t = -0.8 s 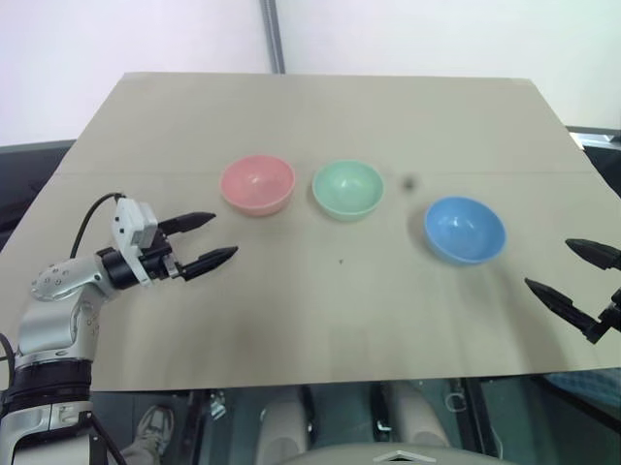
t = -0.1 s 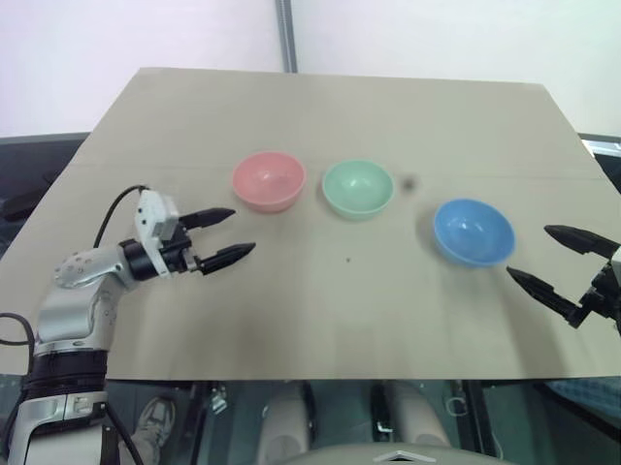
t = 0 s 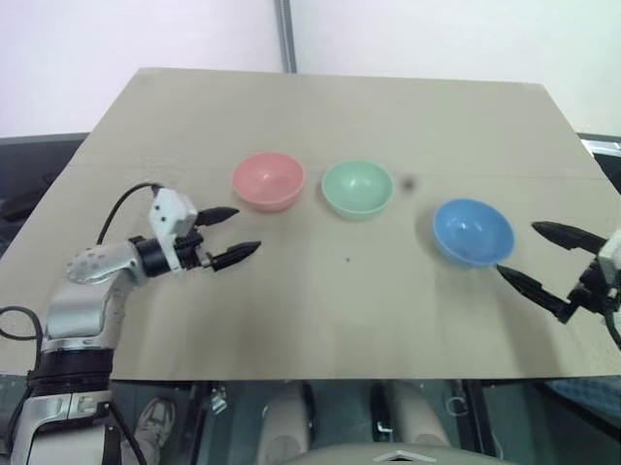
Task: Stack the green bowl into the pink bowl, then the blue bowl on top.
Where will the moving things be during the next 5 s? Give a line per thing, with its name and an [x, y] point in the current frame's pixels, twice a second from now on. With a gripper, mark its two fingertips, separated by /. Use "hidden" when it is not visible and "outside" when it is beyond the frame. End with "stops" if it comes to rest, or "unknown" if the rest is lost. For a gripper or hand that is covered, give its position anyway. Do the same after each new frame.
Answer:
pink bowl: [269, 181] [273, 204] [276, 226] [295, 246] [347, 259] [367, 269] [371, 270] [371, 270] [371, 266] stops
green bowl: [358, 189] [359, 189] [361, 189] [362, 189] [362, 189] [363, 189] [366, 188] [369, 185] [375, 202] [370, 260] [366, 261]
left gripper: [240, 210]/[262, 242] [251, 234]/[266, 257] [263, 258]/[270, 272] [285, 280]/[286, 287] [323, 267]/[317, 289] [322, 216]/[312, 253] [328, 178]/[320, 208] [354, 195]/[346, 212] [349, 223]/[344, 233] [352, 215]/[336, 251] [323, 190]/[321, 238]
right gripper: [531, 225]/[496, 265] [508, 225]/[475, 267] [486, 225]/[454, 269] [467, 225]/[437, 269] [467, 224]/[434, 267] [461, 220]/[429, 264] [465, 224]/[430, 267] [486, 234]/[447, 276] [492, 231]/[451, 272] [488, 236]/[451, 275] [481, 236]/[454, 274]

